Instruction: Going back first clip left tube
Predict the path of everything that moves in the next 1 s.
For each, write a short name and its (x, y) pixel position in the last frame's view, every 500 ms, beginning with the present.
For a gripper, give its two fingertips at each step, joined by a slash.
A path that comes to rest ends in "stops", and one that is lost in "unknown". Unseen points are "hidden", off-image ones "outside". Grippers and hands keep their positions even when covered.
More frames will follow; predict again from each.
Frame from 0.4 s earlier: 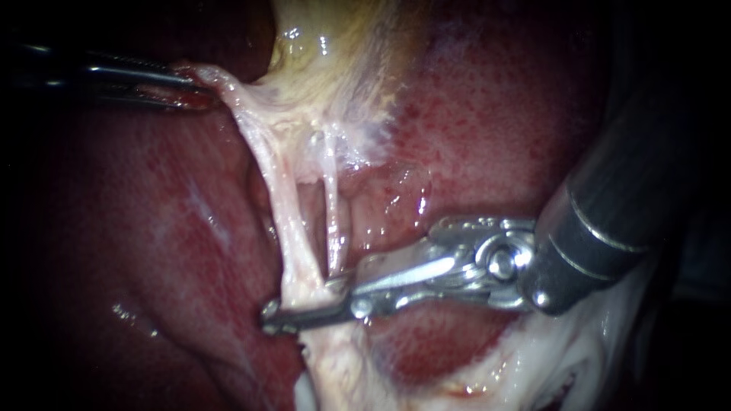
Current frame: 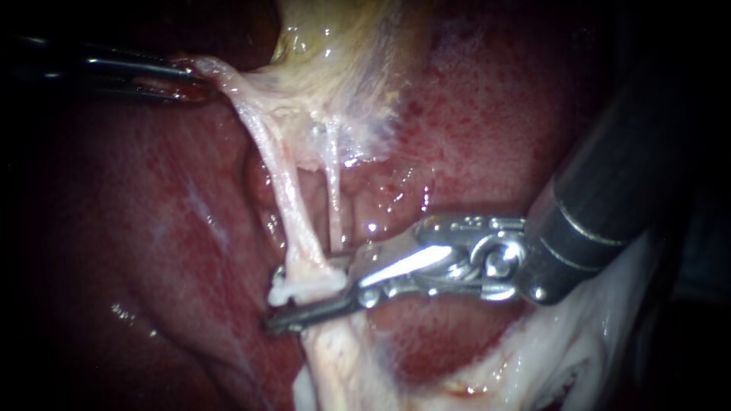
right gripper: (279, 274)/(268, 326) (336, 217)/(326, 285) (447, 182)/(447, 261)

